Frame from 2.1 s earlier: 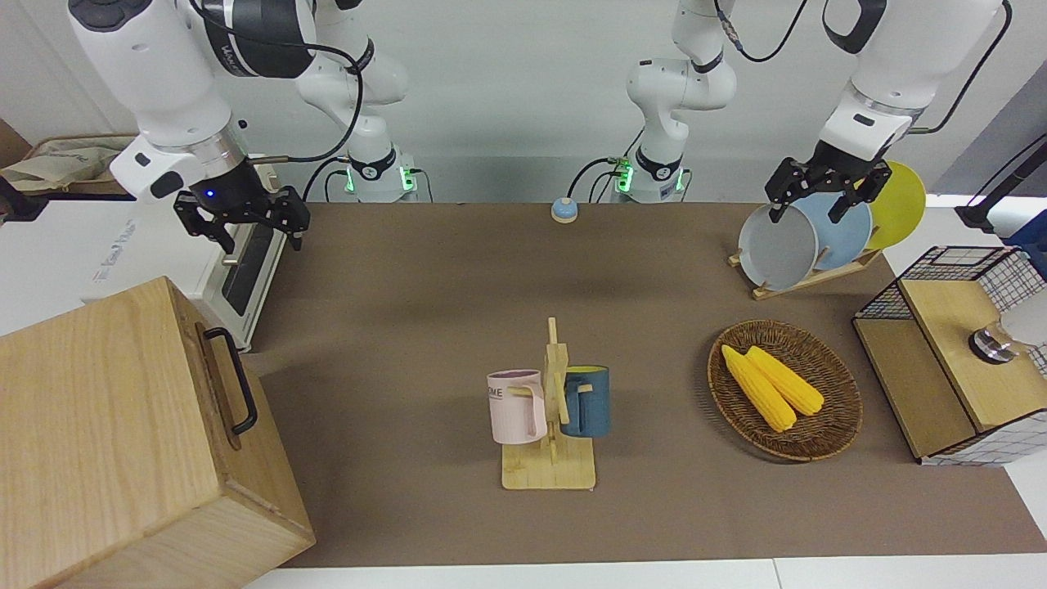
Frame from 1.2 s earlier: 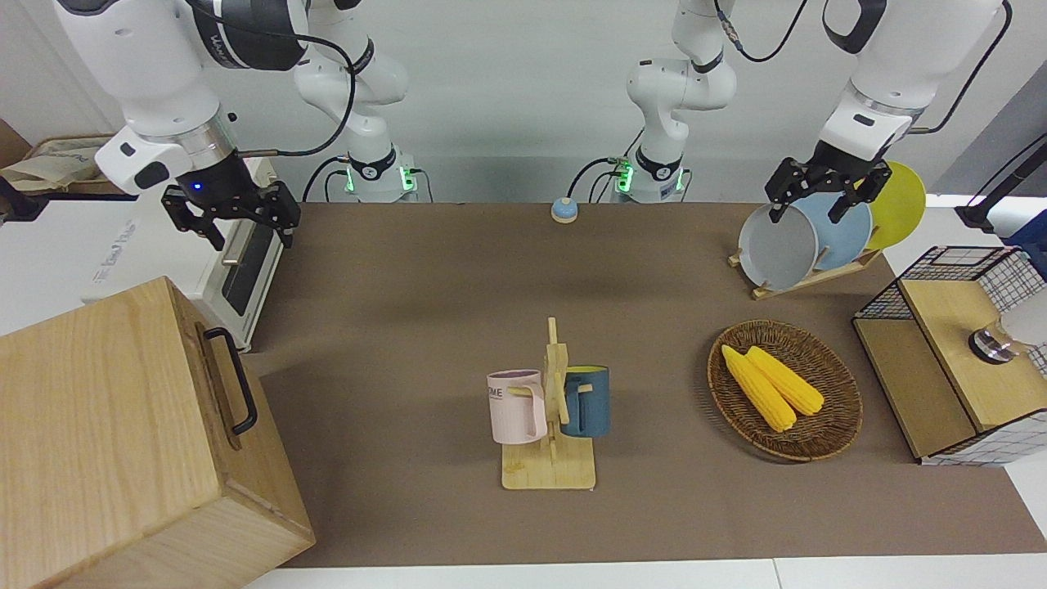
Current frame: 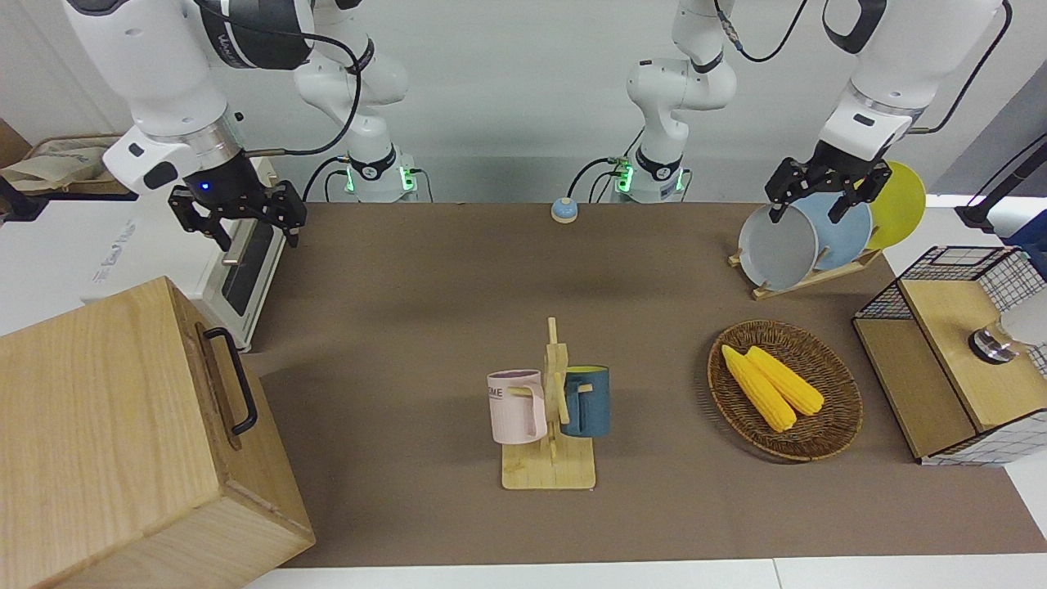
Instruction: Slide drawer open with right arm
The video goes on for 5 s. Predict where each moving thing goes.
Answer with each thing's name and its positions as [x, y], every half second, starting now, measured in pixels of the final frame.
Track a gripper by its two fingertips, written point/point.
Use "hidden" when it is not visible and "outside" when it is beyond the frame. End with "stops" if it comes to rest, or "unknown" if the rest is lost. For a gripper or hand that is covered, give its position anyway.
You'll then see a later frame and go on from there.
left gripper: [227, 250]/[294, 247] [228, 247]/[299, 247] [229, 244]/[304, 247] [244, 237]/[317, 249] [269, 235]/[334, 259] [295, 267]/[340, 294] [287, 290]/[327, 316] [269, 326]/[301, 354] [231, 352]/[262, 381] [224, 371]/[238, 386] [227, 376]/[236, 386]

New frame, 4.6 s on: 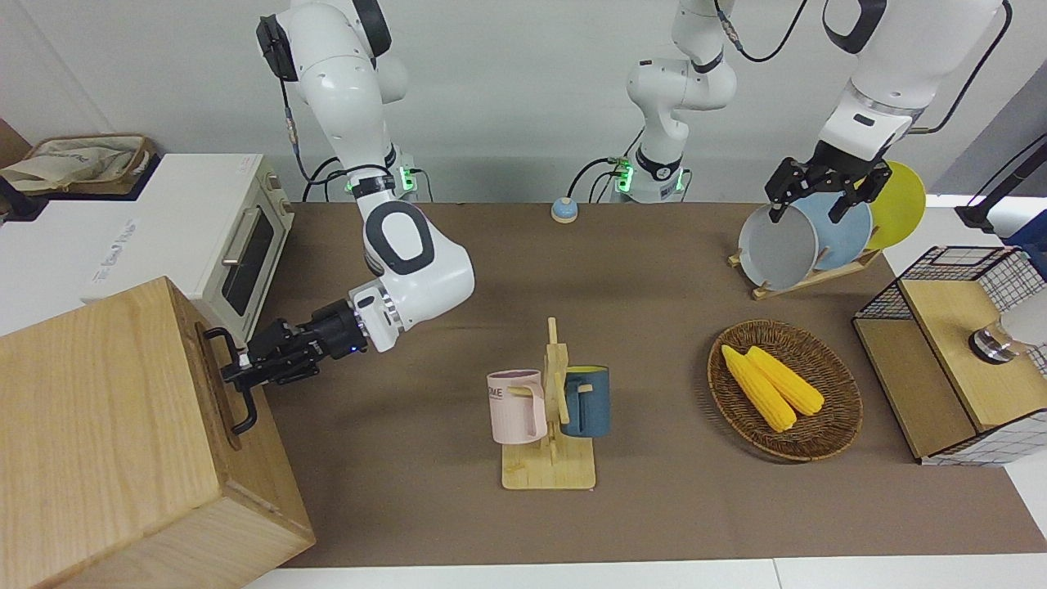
wooden drawer with black handle: [131, 445] [134, 444] [174, 425] [224, 401] [273, 378] [297, 367] [304, 364] stops
small green packet: hidden hidden hidden hidden [293, 350] [320, 337] stops
left gripper: [224, 375]/[234, 386] [228, 376]/[237, 386] [272, 359]/[279, 369] [325, 336]/[332, 347] [378, 314]/[384, 326] [403, 301]/[410, 312] [410, 297]/[416, 309] [411, 290]/[421, 310] [416, 281]/[431, 311] [412, 269]/[435, 298] [391, 248]/[431, 271]

